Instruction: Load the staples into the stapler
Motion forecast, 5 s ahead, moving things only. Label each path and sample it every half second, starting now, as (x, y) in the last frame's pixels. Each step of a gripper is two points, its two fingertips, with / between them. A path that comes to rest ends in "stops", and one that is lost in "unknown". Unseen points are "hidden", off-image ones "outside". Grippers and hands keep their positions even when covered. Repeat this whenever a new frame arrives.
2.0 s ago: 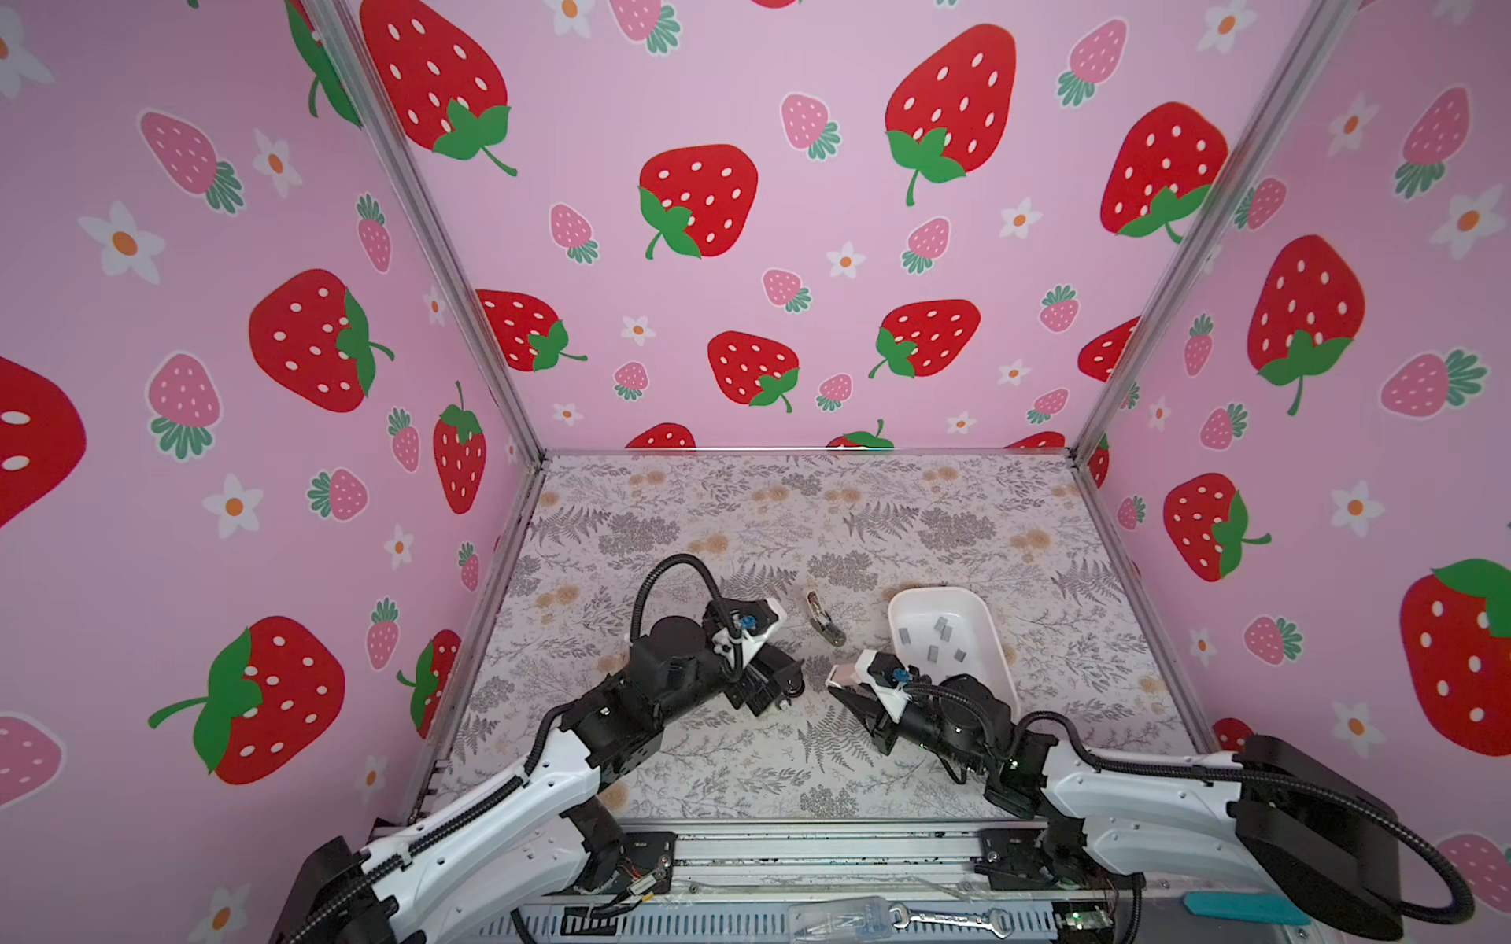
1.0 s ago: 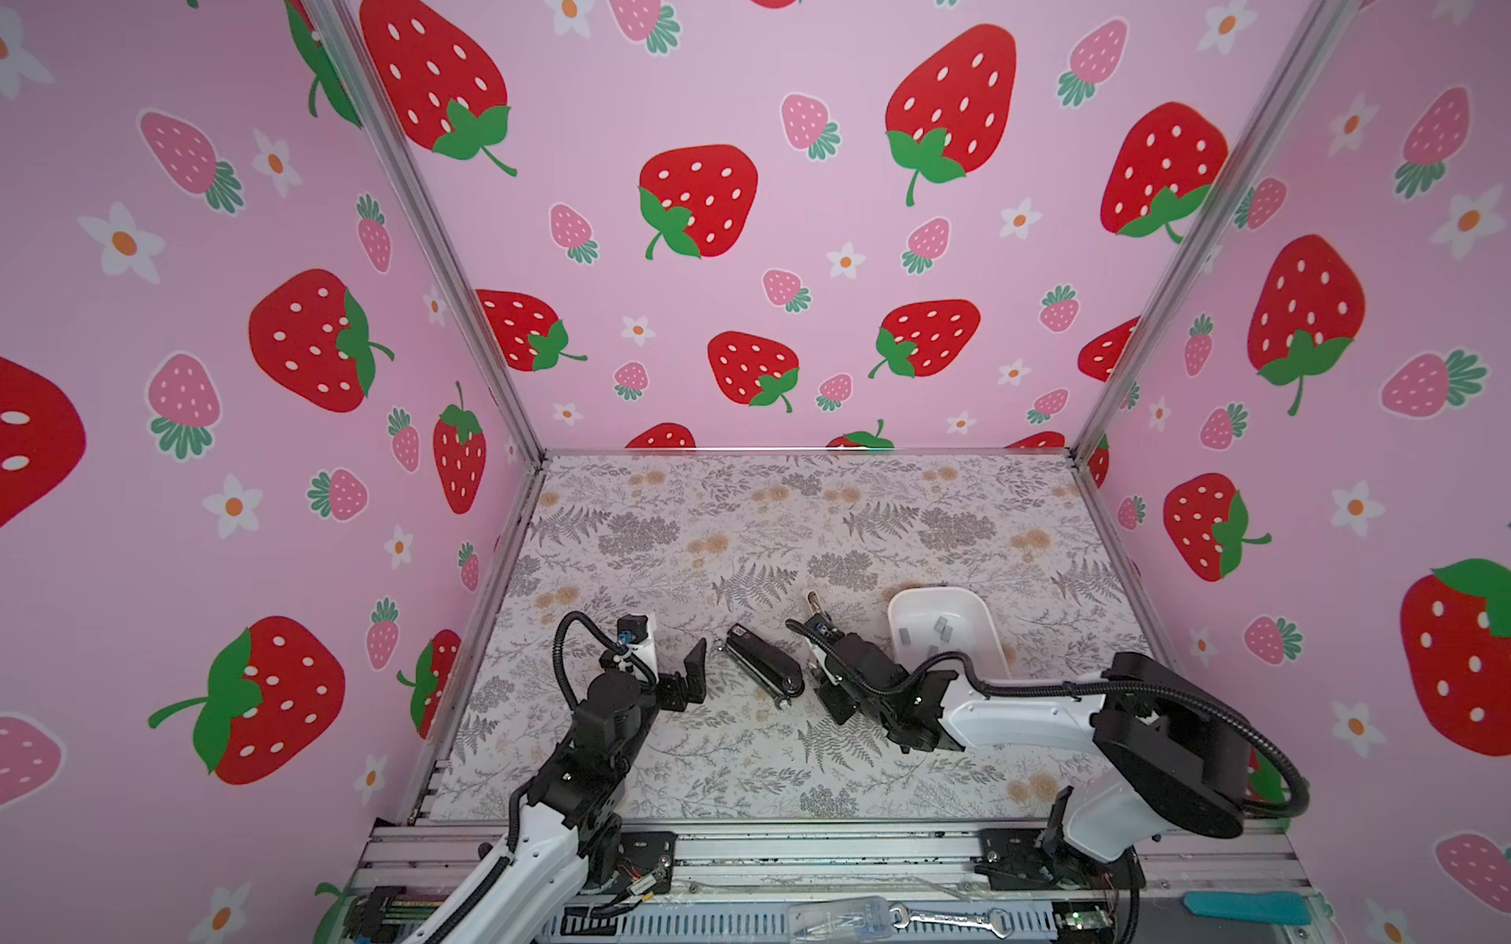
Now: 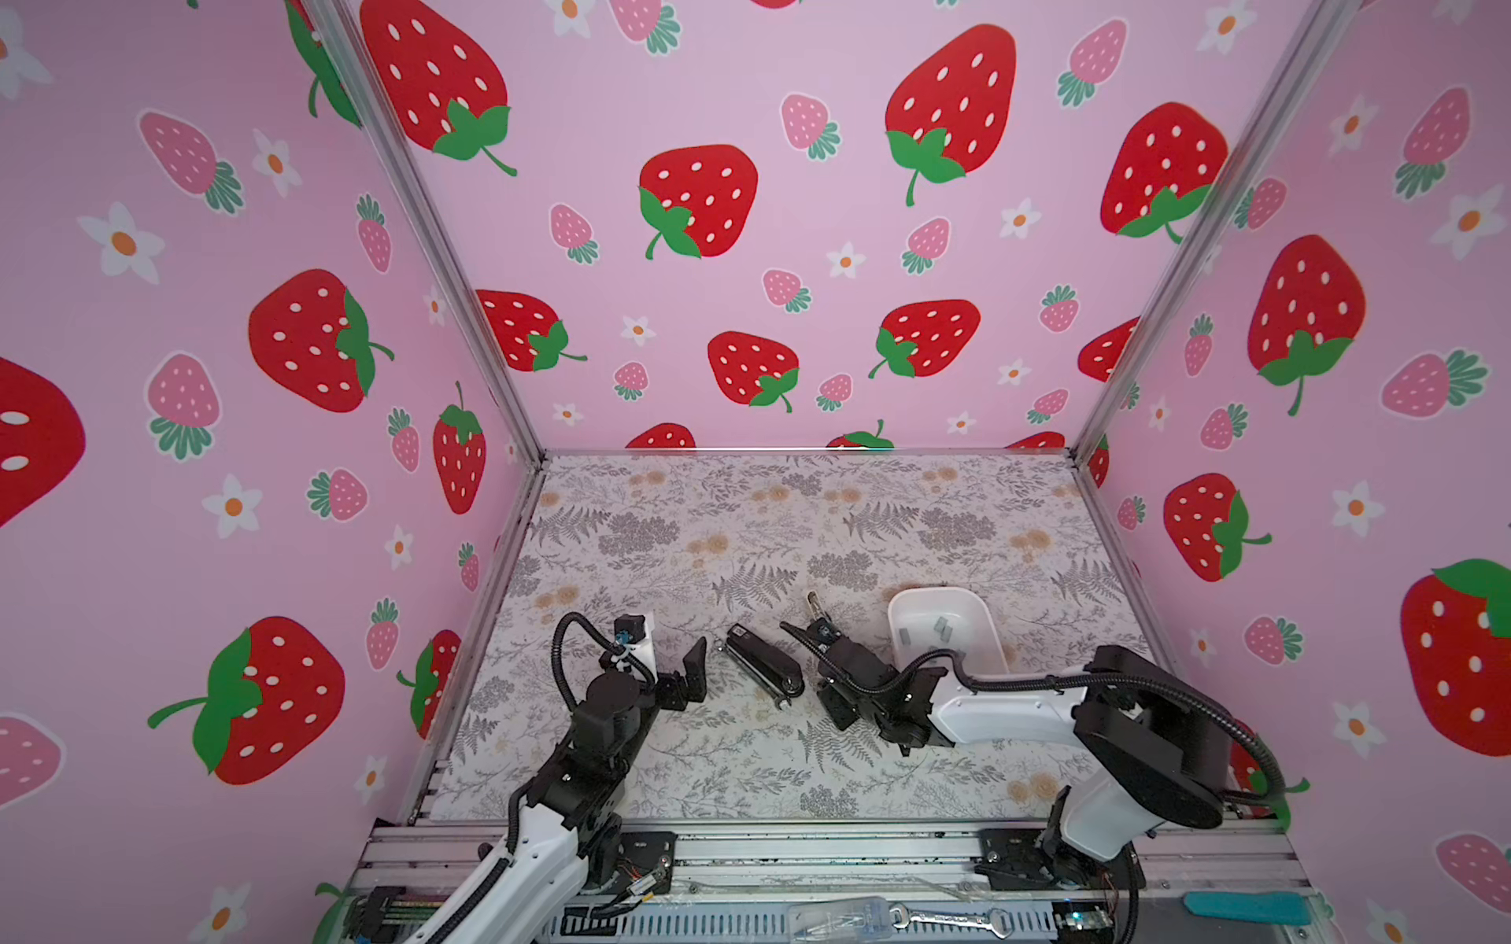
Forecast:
small silver wrench: (755, 677) (755, 677) (755, 677) (755, 677) (755, 677) (755, 677) (755, 677) (755, 677) (742, 691) (739, 694) (735, 705)
robot's left gripper: (645, 636)/(703, 641) (648, 637)/(706, 643) (698, 587)/(744, 616) (771, 591)/(788, 636) (787, 649)/(785, 697) (791, 647)/(788, 693) (794, 655)/(789, 690) (797, 655)/(791, 684) (793, 656)/(790, 673) (791, 650)/(789, 668) (805, 686)/(802, 704)
robot's right gripper: (822, 685)/(838, 674) (817, 687)/(846, 665) (849, 660)/(889, 634) (912, 638)/(958, 620) stops

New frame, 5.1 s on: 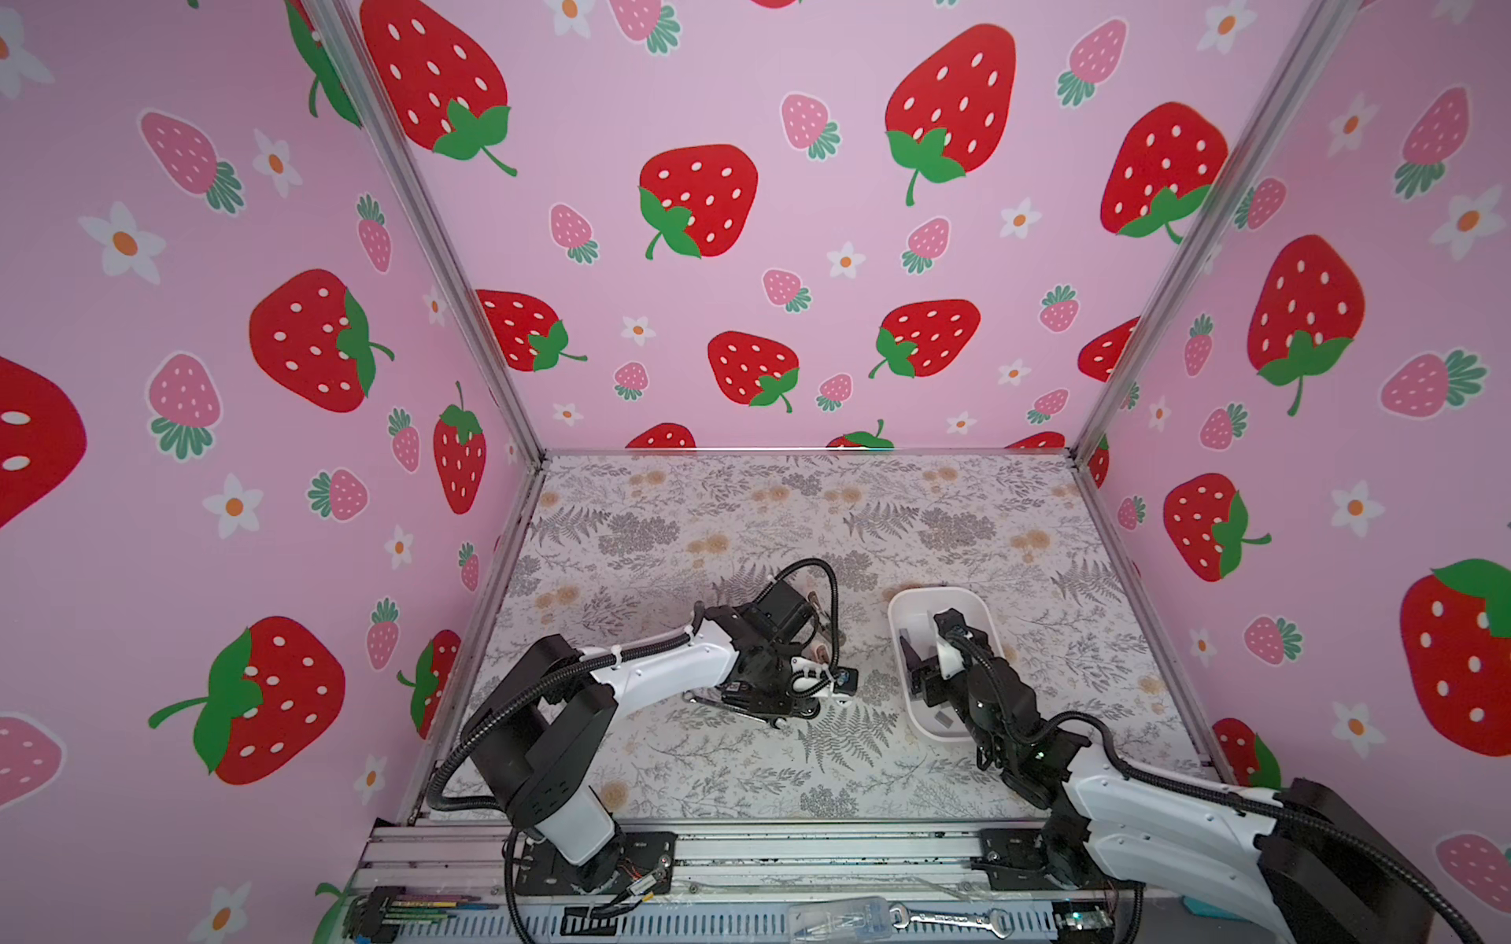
black stapler: (770, 696) (773, 701) (786, 690) (798, 680) (801, 676) (804, 672) (804, 668) (801, 664) (800, 663) (804, 663) (801, 677)
robot's left gripper: (806, 693)/(803, 711) (805, 675)/(805, 694) (806, 655)/(810, 676) (808, 659)/(812, 680) (816, 660)/(819, 682) (820, 653)/(824, 674) (810, 655)/(814, 677) (805, 660)/(808, 682) (801, 662)/(805, 684) (795, 666)/(799, 688) (813, 668)/(815, 690)
robot's right gripper: (903, 639)/(948, 621) (888, 626)/(929, 607) (858, 639)/(883, 622) (832, 657)/(852, 641) (830, 659)/(848, 647) (828, 656)/(840, 649) (827, 650)/(833, 647) (826, 655)/(830, 653) (824, 657)/(827, 655) (840, 652)/(844, 650) (851, 655)/(870, 643)

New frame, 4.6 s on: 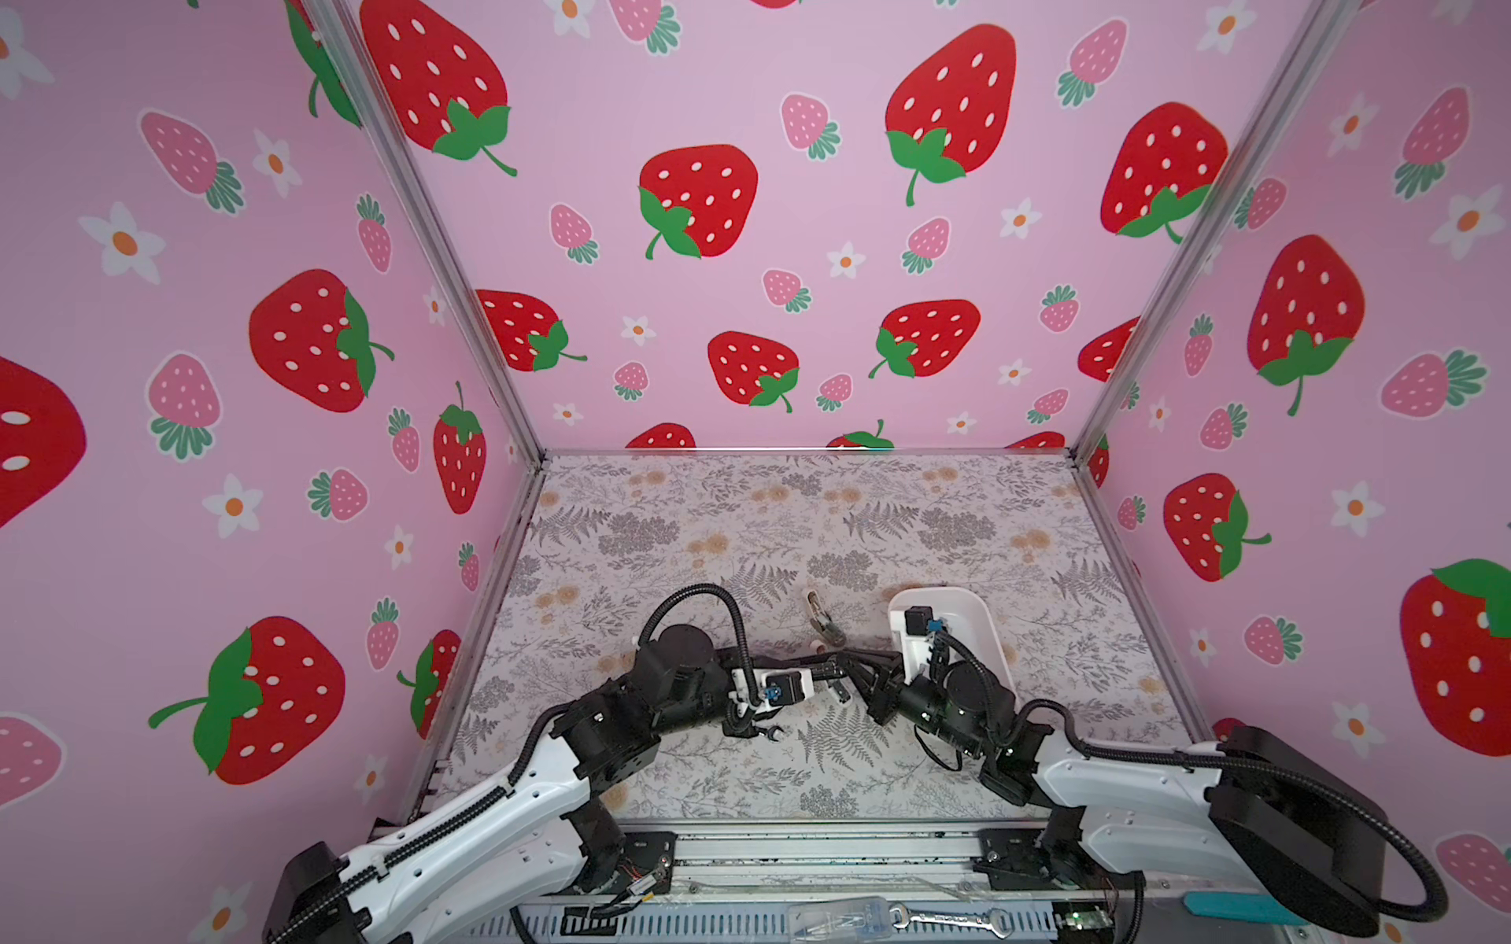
black stapler: (805, 663) (800, 680) (795, 697) (795, 705) (799, 708) (800, 713) (800, 710) (800, 713) (806, 720) stops
robot's left gripper: (798, 666)/(802, 688) (812, 673)/(814, 695) (812, 682)/(813, 704) (814, 687)/(814, 709) (816, 692)/(816, 714) (815, 696)/(814, 718) (810, 687)/(810, 710) (807, 686)/(807, 710) (802, 690)/(802, 714) (786, 678)/(788, 704) (766, 664)/(769, 689)
robot's right gripper: (841, 654)/(845, 652) (854, 653)/(877, 639) (859, 666)/(882, 633) (836, 714)/(847, 677) (821, 718)/(829, 687) (815, 720)/(820, 700) (815, 719)/(820, 699) (813, 719)/(815, 708) (824, 729)/(826, 717) (848, 732)/(850, 720) (851, 732)/(853, 720)

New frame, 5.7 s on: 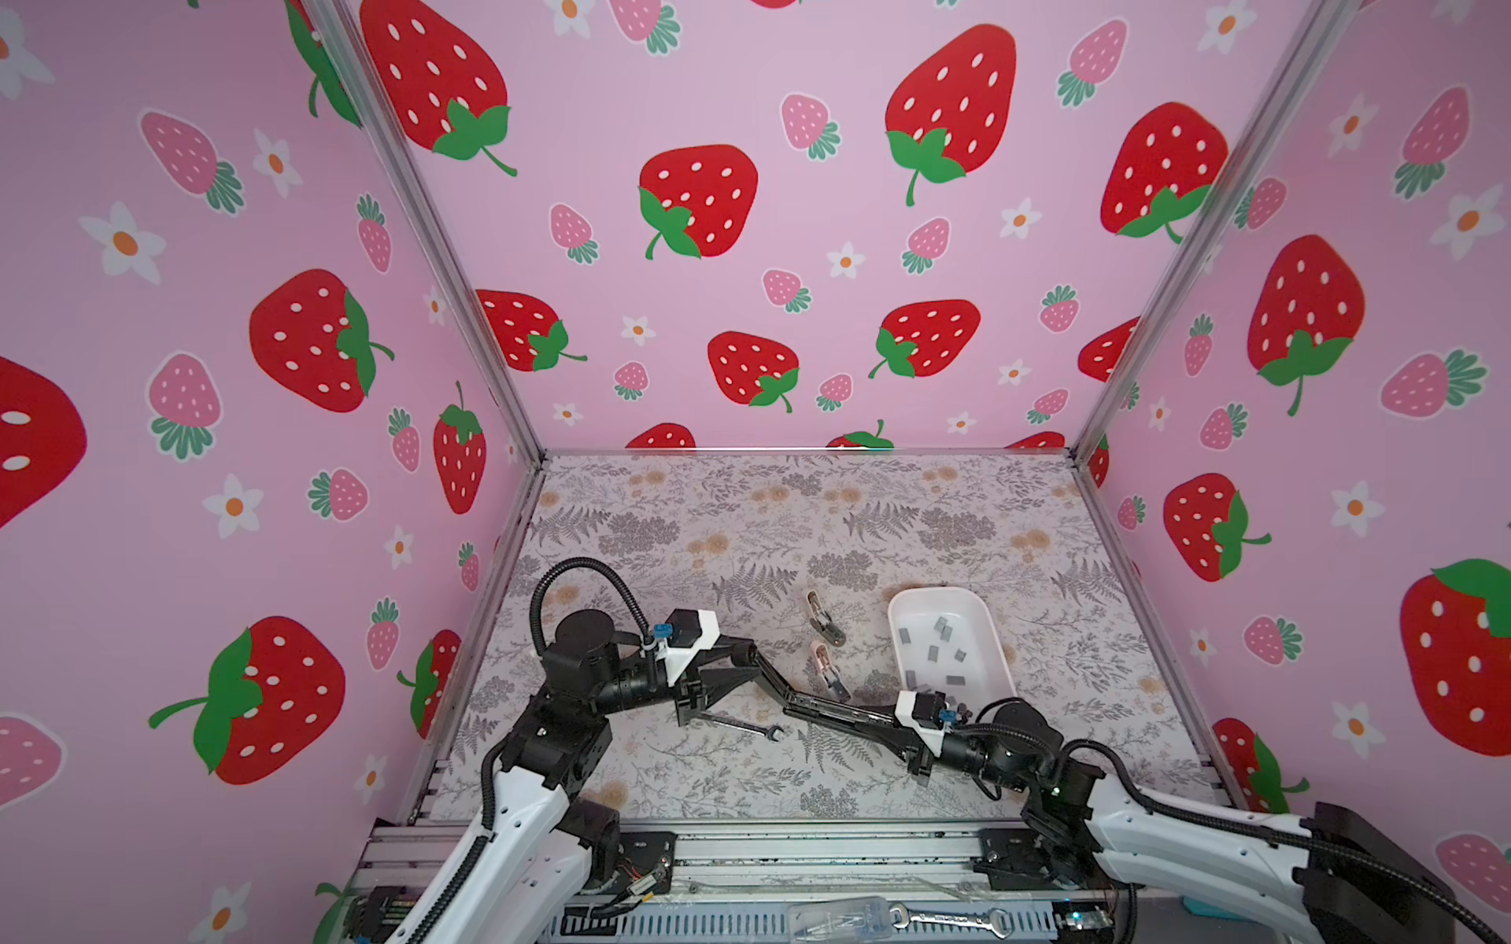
black stapler: (817, 701) (817, 677) (810, 668) (798, 663) (787, 667) (781, 670) stops
robot's left gripper: (751, 642)/(757, 666) (693, 585)/(740, 628) (636, 570)/(698, 587) (615, 597)/(675, 590) (616, 649)/(672, 637) stops
robot's right gripper: (855, 725)/(858, 713) (859, 706)/(863, 696) (853, 700)/(858, 691) (837, 696)/(844, 688) (816, 697)/(824, 691) (802, 704)/(811, 698) (797, 704)/(805, 699) (784, 695)/(819, 678) (802, 666)/(858, 644) (922, 590)/(966, 588) (951, 608)/(975, 610)

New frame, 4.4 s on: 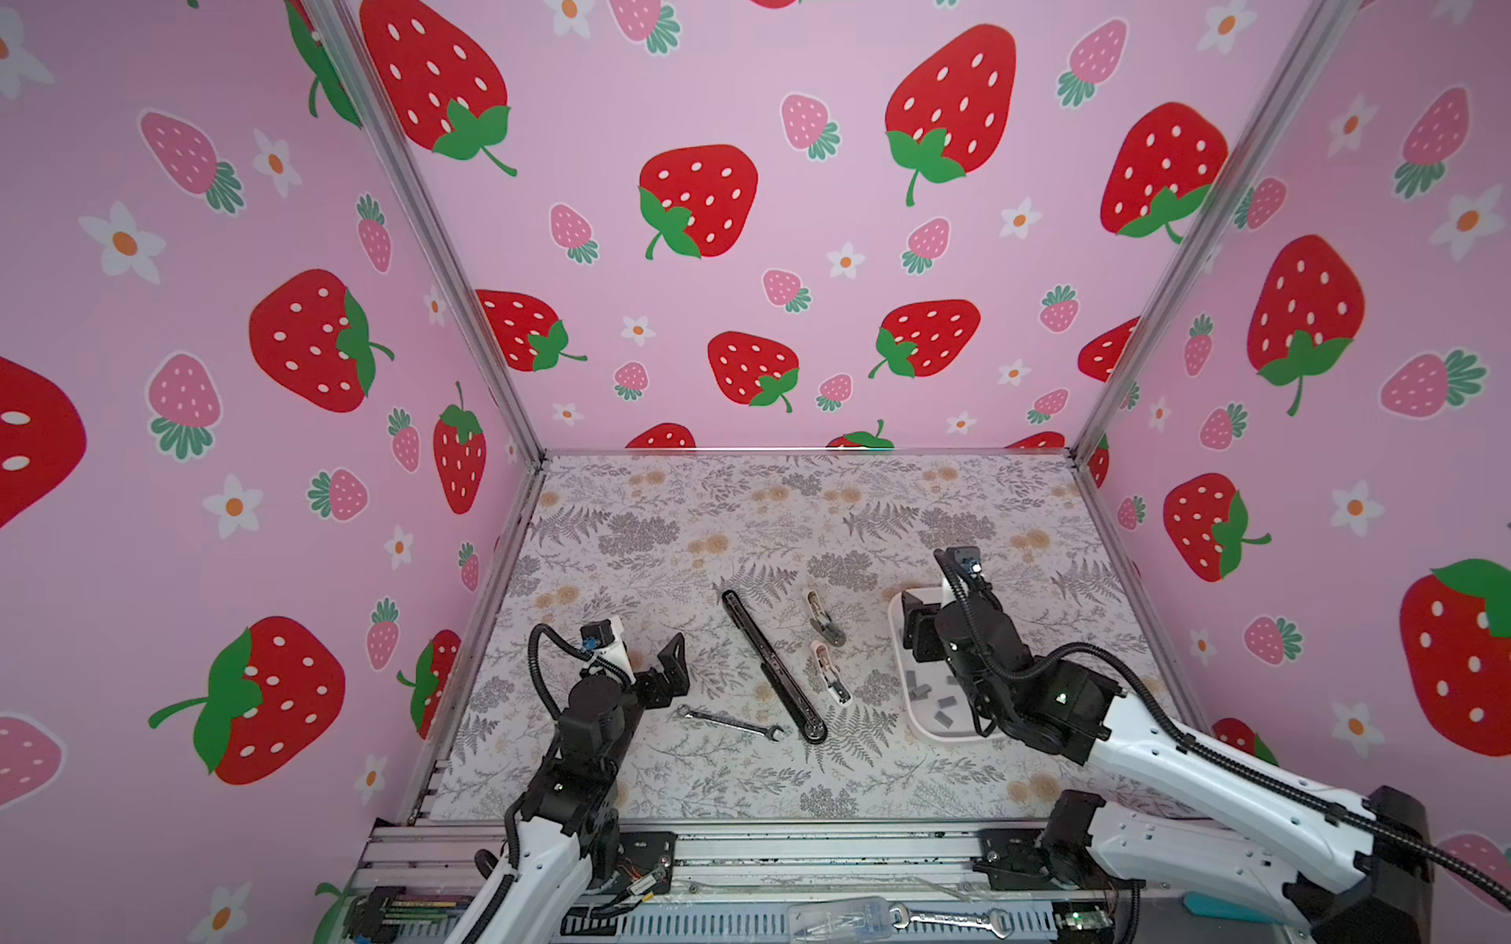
robot's right gripper: (905, 595)/(951, 591) (950, 602)/(980, 605) (945, 618)/(966, 619) (944, 630)/(966, 631) (939, 634)/(962, 635) (940, 633)/(962, 634) (939, 636)/(958, 636) (936, 633)/(958, 634) (938, 637)/(953, 638) stops

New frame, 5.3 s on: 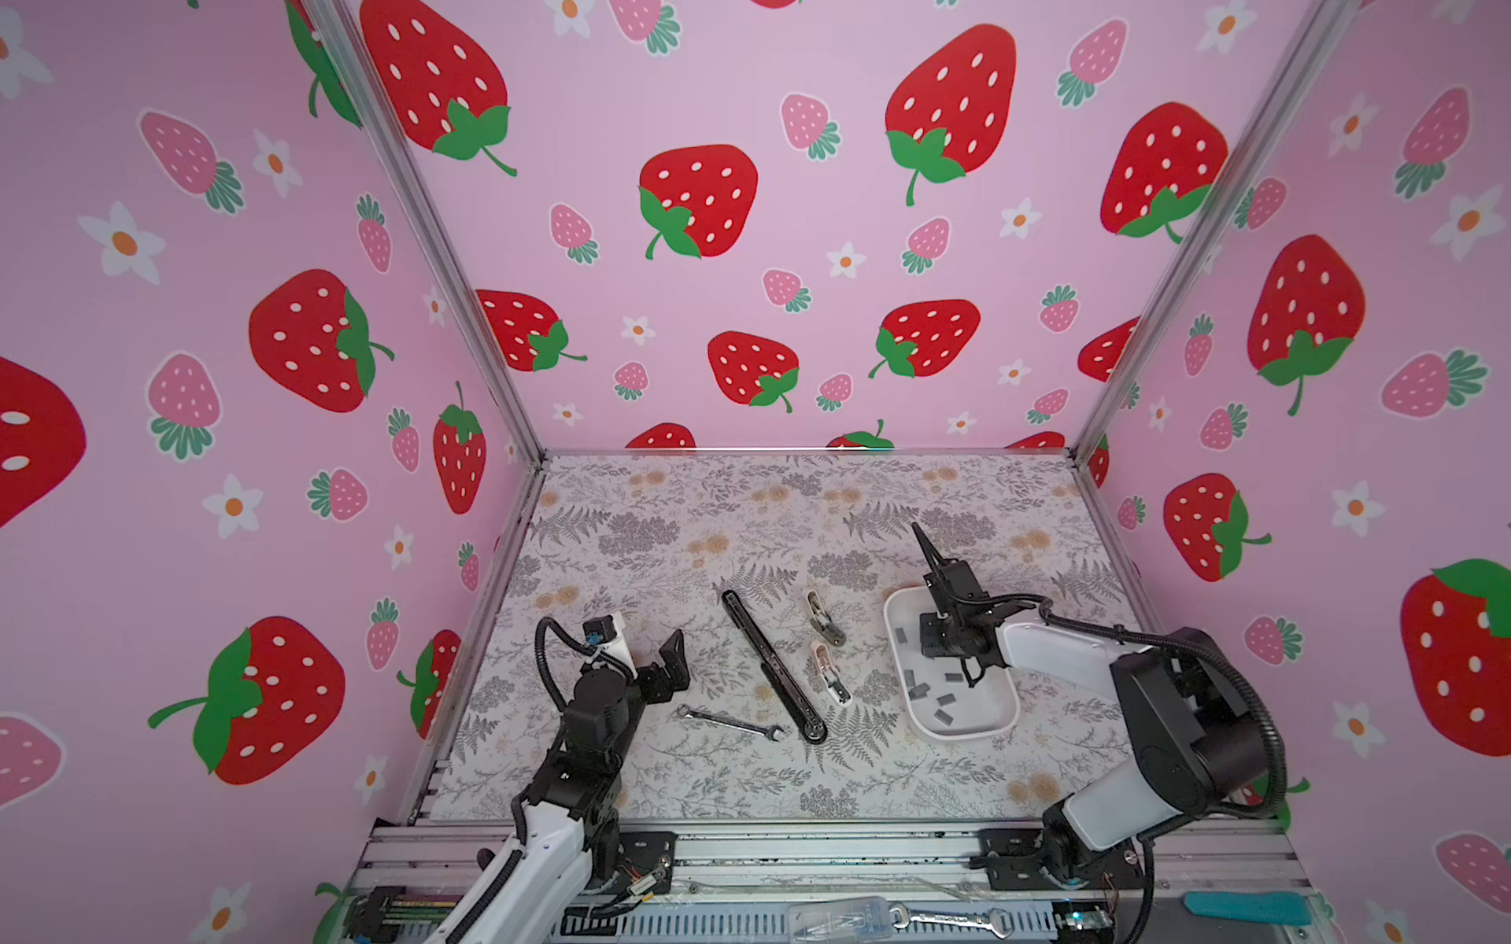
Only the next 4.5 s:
robot's left gripper: (624, 642)/(678, 633) (628, 643)/(683, 635) (644, 646)/(695, 635) (652, 667)/(699, 655) stops
robot's right gripper: (936, 635)/(942, 635) (926, 603)/(932, 602) (875, 636)/(881, 633) (806, 677)/(811, 672) (783, 682)/(788, 676) stops

